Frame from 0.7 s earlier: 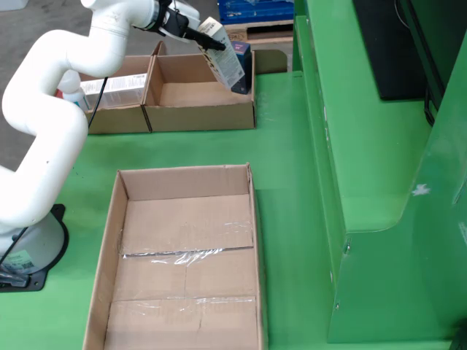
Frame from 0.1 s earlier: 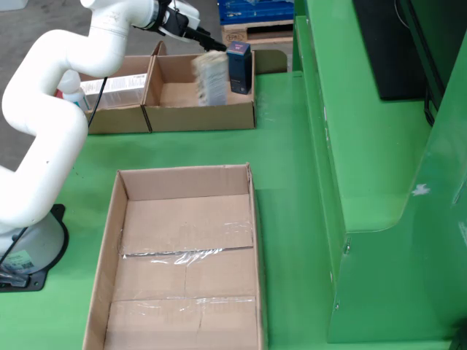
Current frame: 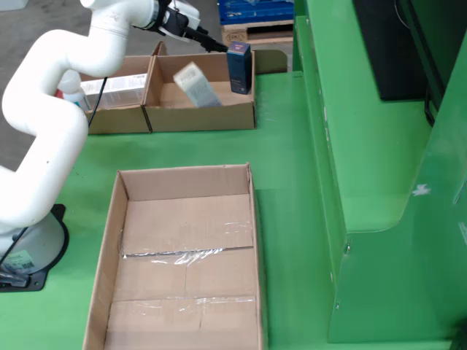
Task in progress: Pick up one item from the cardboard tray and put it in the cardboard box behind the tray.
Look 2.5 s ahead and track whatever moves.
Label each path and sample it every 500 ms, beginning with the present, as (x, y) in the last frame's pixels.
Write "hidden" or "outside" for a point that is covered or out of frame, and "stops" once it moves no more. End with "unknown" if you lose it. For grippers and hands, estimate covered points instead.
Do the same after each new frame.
white printed carton: (198, 89) (199, 77) stops

